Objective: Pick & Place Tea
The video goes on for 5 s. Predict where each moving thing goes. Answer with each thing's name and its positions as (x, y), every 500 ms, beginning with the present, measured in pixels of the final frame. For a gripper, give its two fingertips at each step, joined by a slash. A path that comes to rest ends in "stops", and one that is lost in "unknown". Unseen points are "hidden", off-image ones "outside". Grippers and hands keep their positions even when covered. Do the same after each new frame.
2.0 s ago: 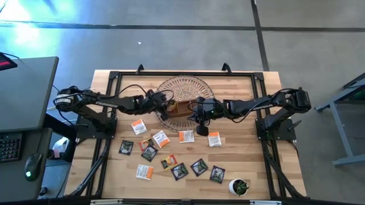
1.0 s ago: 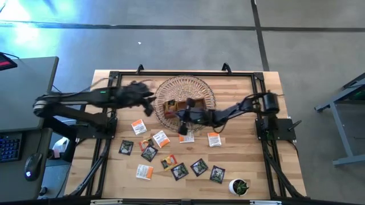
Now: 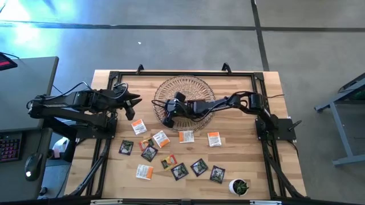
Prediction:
robot's right gripper: (165, 108)/(165, 108) (162, 107)/(162, 107) (167, 110)/(167, 110) (168, 113)/(168, 113) (169, 106)/(169, 106) (171, 111)/(171, 111) (168, 102)/(168, 102) (170, 105)/(170, 101) (169, 107)/(169, 102) (170, 107)/(170, 103) (170, 106)/(170, 105)

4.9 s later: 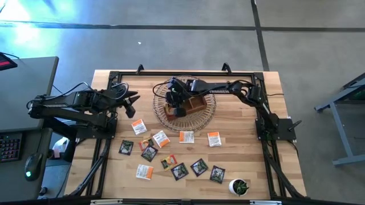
yellow tea packet: (170, 108) (171, 107) hidden hidden hidden (172, 105) (172, 103) stops
robot's left gripper: (138, 92)/(140, 95) (138, 92)/(140, 95) (137, 91)/(139, 94) (136, 90)/(139, 93) (137, 91)/(139, 94) (137, 91)/(139, 94) (137, 91)/(139, 94) (135, 103)/(136, 106) (142, 113)/(143, 116) (139, 136)/(139, 136) (134, 137)/(134, 137)
robot's right gripper: (170, 106)/(170, 105) (170, 101)/(170, 101) (171, 108)/(171, 108) (171, 107)/(170, 105) (174, 117)/(173, 114) (172, 118)/(172, 118) (168, 112)/(168, 112) (170, 118)/(170, 118) (175, 138)/(175, 138) (177, 153)/(177, 153) (175, 154)/(175, 154)

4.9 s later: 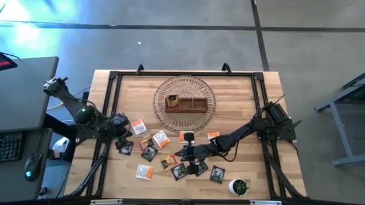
robot's left gripper: (133, 135)/(133, 135) (143, 145)/(143, 148) (154, 153)/(156, 156) (158, 162)/(160, 164) (159, 165)/(162, 166) (160, 164)/(163, 165) (162, 160)/(165, 162) (160, 164)/(163, 165) (161, 162)/(164, 164) (162, 160)/(163, 160) (165, 156)/(165, 156)
robot's right gripper: (175, 154)/(175, 154) (174, 153)/(174, 152) (178, 160)/(177, 157) (179, 163)/(179, 161) (178, 160)/(177, 159) (178, 160)/(177, 160) (175, 158)/(175, 158) (177, 162)/(177, 162) stops

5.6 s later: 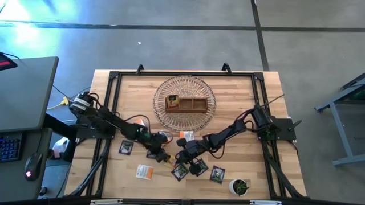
yellow tea packet: (171, 161) (171, 158) (172, 155) (171, 153) (174, 101) (172, 99) (171, 102) stops
robot's left gripper: (164, 155)/(165, 157) (165, 156)/(168, 159) (168, 155)/(170, 158) (169, 155)/(169, 156) (167, 110)/(167, 110) (169, 97)/(169, 97) (167, 102)/(167, 102) (168, 101)/(168, 102) (162, 98)/(163, 103) (150, 106)/(152, 112) (148, 131)/(149, 136)
robot's right gripper: (177, 164)/(177, 164) (177, 163)/(177, 163) (175, 159)/(175, 159) (176, 158)/(176, 158) (182, 132)/(182, 132) (187, 124)/(187, 123) (186, 124)/(186, 123) (186, 124)/(186, 123) (185, 124)/(185, 123) (184, 126)/(184, 126) (177, 128)/(177, 128)

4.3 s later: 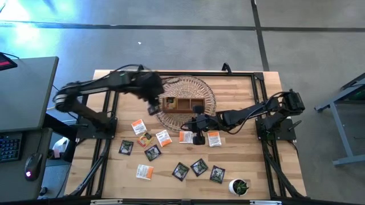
yellow tea packet: (144, 140) (144, 140) (144, 140) (144, 140) (149, 142) (153, 144) (156, 146) (157, 146) (160, 148) (162, 149) (164, 150)
white and orange tea packet: (164, 138) (164, 138) (164, 138) (164, 138) (167, 138) (169, 138) (170, 138) stops
robot's left gripper: (159, 98)/(160, 104) (146, 125)/(147, 130) (144, 133)/(145, 138) (149, 134)/(148, 140) (150, 134)/(148, 139) (157, 135)/(158, 140) (160, 136)/(160, 142) (157, 137)/(156, 143) (156, 139)/(157, 144) (159, 143)/(160, 147) (161, 140)/(162, 145)
robot's right gripper: (185, 125)/(185, 125) (179, 128)/(179, 128) (176, 128)/(176, 128) (176, 128)/(176, 128) (177, 129)/(177, 128) (177, 128)/(177, 128) (177, 129)/(177, 129) (166, 142)/(166, 142) (164, 150)/(164, 150) (170, 151)/(170, 151) (172, 151)/(172, 151)

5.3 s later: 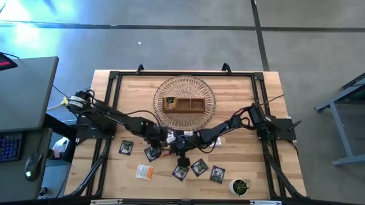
yellow tea packet: (165, 150) (165, 150) (165, 146) (168, 130) (171, 114) (173, 104) hidden (170, 104) stops
robot's left gripper: (160, 142)/(161, 147) (161, 146)/(161, 151) (161, 147)/(161, 148) (157, 137)/(157, 137) (165, 102)/(165, 102) (166, 98)/(166, 98) (168, 99)/(168, 100) (167, 105)/(169, 110) (148, 102)/(151, 107) (150, 112)/(152, 116) (149, 109)/(151, 114)
robot's right gripper: (172, 152)/(172, 152) (172, 152)/(172, 152) (172, 151)/(172, 151) (174, 147)/(174, 147) (189, 136)/(189, 136) (194, 136)/(194, 136) (192, 133)/(192, 133) (192, 133)/(192, 133) (190, 136)/(190, 135) (180, 135)/(181, 131) (176, 133)/(177, 130)

